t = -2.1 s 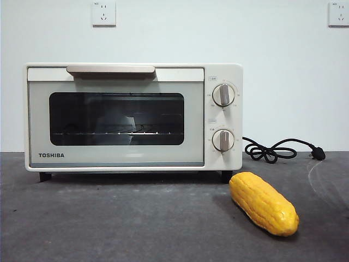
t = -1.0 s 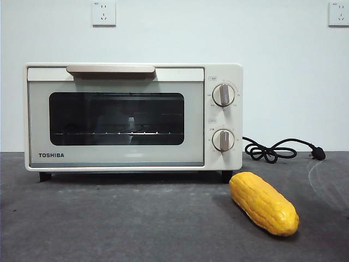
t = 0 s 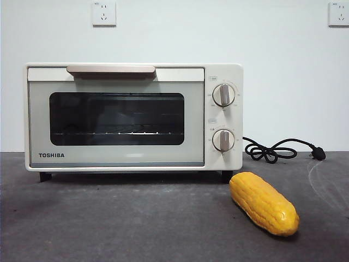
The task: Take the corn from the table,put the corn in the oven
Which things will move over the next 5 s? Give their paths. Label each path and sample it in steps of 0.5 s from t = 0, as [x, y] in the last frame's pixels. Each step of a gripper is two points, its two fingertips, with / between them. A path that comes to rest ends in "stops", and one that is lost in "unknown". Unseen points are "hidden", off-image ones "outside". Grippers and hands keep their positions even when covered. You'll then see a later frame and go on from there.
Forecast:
yellow corn cob: [264, 204] [264, 204] [264, 204] [264, 204] [264, 204] [264, 204] [265, 206] [259, 129] [282, 33] hidden hidden
left gripper: outside outside outside outside [1, 23]/[0, 22] [4, 25]/[2, 25] [5, 24]/[2, 25] [65, 17]/[61, 19] [107, 50]/[104, 51] [121, 56]/[118, 58] [120, 67]/[117, 68]
right gripper: outside outside outside [317, 34]/[321, 38] [231, 97]/[281, 109] [226, 185]/[282, 182] [248, 208]/[277, 197] [240, 130]/[270, 123] [258, 29]/[294, 26] outside outside

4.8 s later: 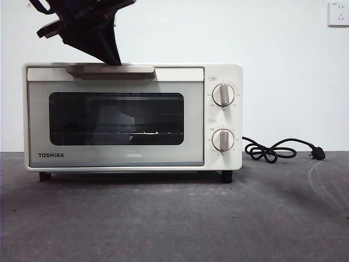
yellow corn cob: hidden hidden hidden hidden hidden [93, 98] [110, 111] [118, 125] stops
oven door with glass window: [116, 116] [114, 116] [107, 129] [103, 159] [104, 180] stops
left gripper: [121, 67]/[117, 68] [119, 68]/[115, 69] [91, 103]/[85, 104] [76, 104]/[70, 105] outside outside outside outside outside outside outside
right gripper: outside outside outside outside outside [94, 108]/[105, 83] [110, 120]/[119, 97] [116, 135]/[125, 102] [107, 126]/[118, 91] [104, 53]/[112, 45] outside

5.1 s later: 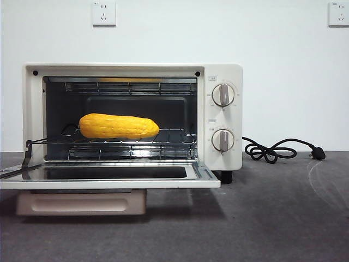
yellow corn cob: [118, 127] [118, 127] [118, 127] [118, 127] [119, 126] [120, 125] [123, 123] [130, 122] stops
oven door with glass window: [104, 180] [104, 180] [104, 180] [104, 180] [104, 179] [106, 176] [109, 156] [117, 116] stops
left gripper: outside [48, 14]/[44, 18] outside outside outside outside outside [25, 48]/[23, 51] [20, 26]/[17, 29] outside outside

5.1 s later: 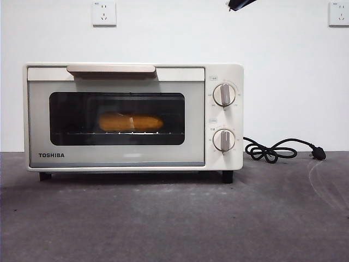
right gripper: [234, 10]/[229, 7] [234, 10]/[229, 7] [234, 10]/[229, 6] [237, 13]/[231, 9] [239, 15]/[233, 11] [241, 17]/[235, 13] [243, 19]/[237, 15] [246, 21]/[239, 18] [248, 23]/[241, 19] [253, 23]/[246, 20] [268, 24]/[261, 21]

